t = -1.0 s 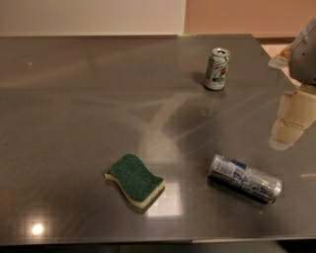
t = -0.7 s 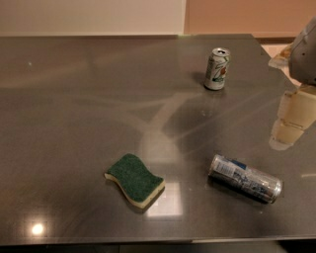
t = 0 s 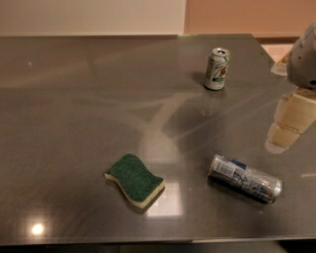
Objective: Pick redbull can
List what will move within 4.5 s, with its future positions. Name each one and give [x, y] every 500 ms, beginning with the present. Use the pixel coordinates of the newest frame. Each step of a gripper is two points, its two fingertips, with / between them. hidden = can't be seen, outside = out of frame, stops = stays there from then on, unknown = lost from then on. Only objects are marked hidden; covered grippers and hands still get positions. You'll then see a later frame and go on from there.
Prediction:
silver and blue Red Bull can: [245, 179] [245, 179] [245, 179] [245, 179] [245, 179] [245, 179] [247, 173] [251, 162] [258, 144] [263, 118]
robot gripper: [274, 149]/[274, 70] [264, 169]/[273, 93] [257, 199]/[271, 124] [256, 209]/[268, 136] [255, 215]/[267, 144] [253, 204]/[260, 158] [256, 192]/[260, 162] [261, 179]/[265, 153] [269, 161]/[272, 134] [277, 135]/[277, 108]

